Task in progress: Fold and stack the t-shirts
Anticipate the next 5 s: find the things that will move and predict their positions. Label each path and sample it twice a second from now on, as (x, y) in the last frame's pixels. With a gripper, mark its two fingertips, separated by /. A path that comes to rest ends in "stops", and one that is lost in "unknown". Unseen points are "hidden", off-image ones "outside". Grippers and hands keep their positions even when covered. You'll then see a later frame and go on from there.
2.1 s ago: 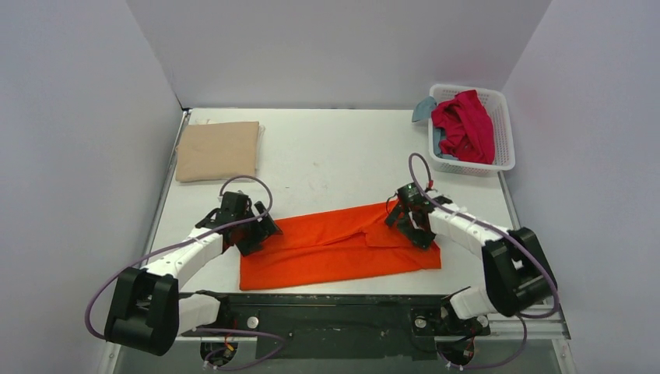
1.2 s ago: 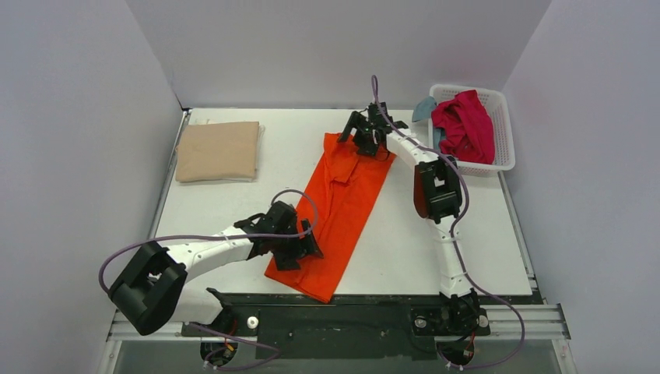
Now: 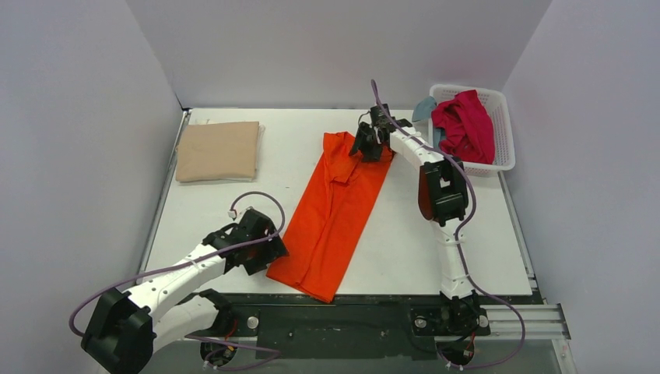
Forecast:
robot's left gripper: (265, 266)/(287, 253) (267, 267)/(284, 258) (266, 268)/(283, 259) (268, 268)/(282, 260) (273, 276)/(284, 270) (287, 280)/(298, 274) (287, 275)/(298, 270) (284, 278)/(296, 273) (289, 278)/(300, 272) (298, 273)/(298, 272) (298, 285)/(298, 285)
robot's right gripper: (351, 154)/(360, 158) (351, 154)/(355, 156) (352, 153)/(352, 153) (367, 164)/(367, 164) (377, 172)/(377, 172) (350, 150)/(350, 150) (351, 137)/(356, 141) (375, 170)/(389, 179) (356, 269)/(374, 272) (358, 271)/(361, 272) (361, 282)/(361, 282)

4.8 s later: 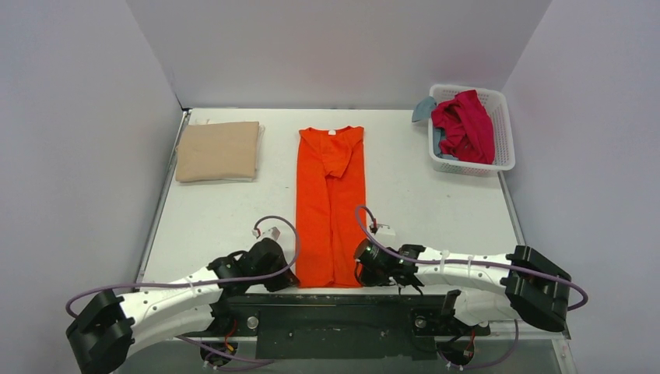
orange t-shirt: (331, 208) (330, 204) (329, 187) (330, 184) (330, 182) (330, 182) (330, 182) (330, 182) (330, 181) (331, 191) (332, 220)
robot's left gripper: (298, 281)/(298, 281) (300, 271)/(300, 271) (299, 223)/(299, 223) (301, 194)/(301, 194) (302, 188)/(302, 188) (287, 189)/(308, 181) (276, 215)/(299, 206) (288, 233)/(303, 227) (303, 228)/(305, 227) (304, 235)/(304, 235) (293, 254)/(293, 254)
robot's right gripper: (360, 279)/(361, 279) (358, 264)/(358, 264) (355, 213)/(355, 213) (360, 195)/(360, 195) (357, 189)/(357, 189) (342, 180)/(364, 190) (355, 213)/(379, 223) (359, 224)/(378, 232) (361, 226)/(366, 229) (364, 233)/(364, 233) (359, 262)/(359, 262)

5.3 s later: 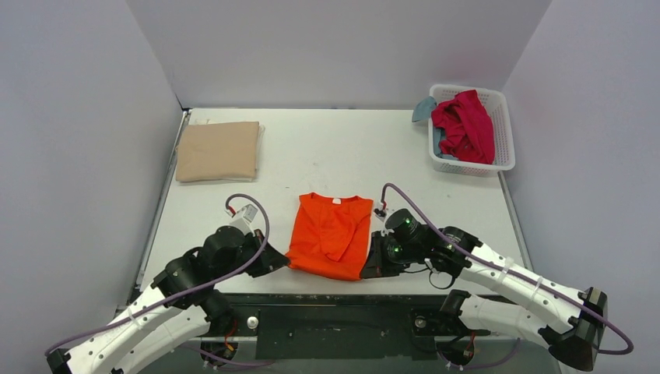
orange t-shirt: (331, 236) (332, 231) (331, 223) (331, 213) (333, 202) (333, 197) (332, 194) stops
robot's left gripper: (289, 259)/(289, 259) (292, 236)/(292, 236) (290, 208)/(290, 208) (293, 193)/(293, 193) (300, 179)/(300, 179) (292, 166)/(311, 155) (309, 166)/(328, 157) (309, 167)/(327, 157) (295, 154)/(316, 146) (304, 183)/(323, 176) (298, 205)/(316, 197)
robot's right gripper: (359, 274)/(359, 274) (369, 246)/(369, 246) (369, 221)/(369, 221) (368, 203)/(368, 203) (366, 186)/(366, 186) (362, 165)/(378, 176) (340, 172)/(359, 183) (341, 157)/(358, 169) (348, 149)/(368, 160) (320, 186)/(338, 197) (340, 199)/(356, 211)

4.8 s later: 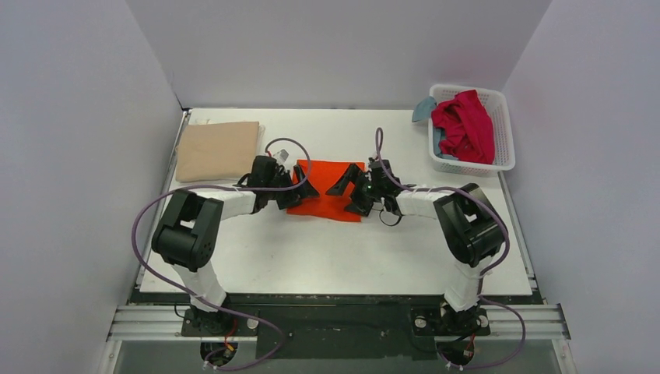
orange t-shirt: (328, 190) (331, 194) (332, 194) (335, 195) (322, 187) (275, 160) (249, 141) (239, 136) (229, 140) stops
robot's left gripper: (300, 202)/(318, 194) (288, 206)/(309, 198) (283, 192)/(305, 186) (309, 190)/(322, 189) (301, 182)/(301, 182) (255, 139)/(255, 139) (235, 117)/(235, 117) (219, 115)/(220, 115) (207, 127)/(207, 127) (174, 127)/(199, 123) (223, 158)/(244, 145)
robot's right gripper: (330, 196)/(346, 208) (349, 203)/(369, 214) (407, 188)/(431, 203) (425, 203)/(452, 219) (429, 207)/(458, 221) (429, 208)/(458, 220) (428, 211)/(457, 222) (428, 213)/(457, 224) (430, 215)/(459, 226) (437, 207)/(466, 221) (436, 204)/(464, 220)

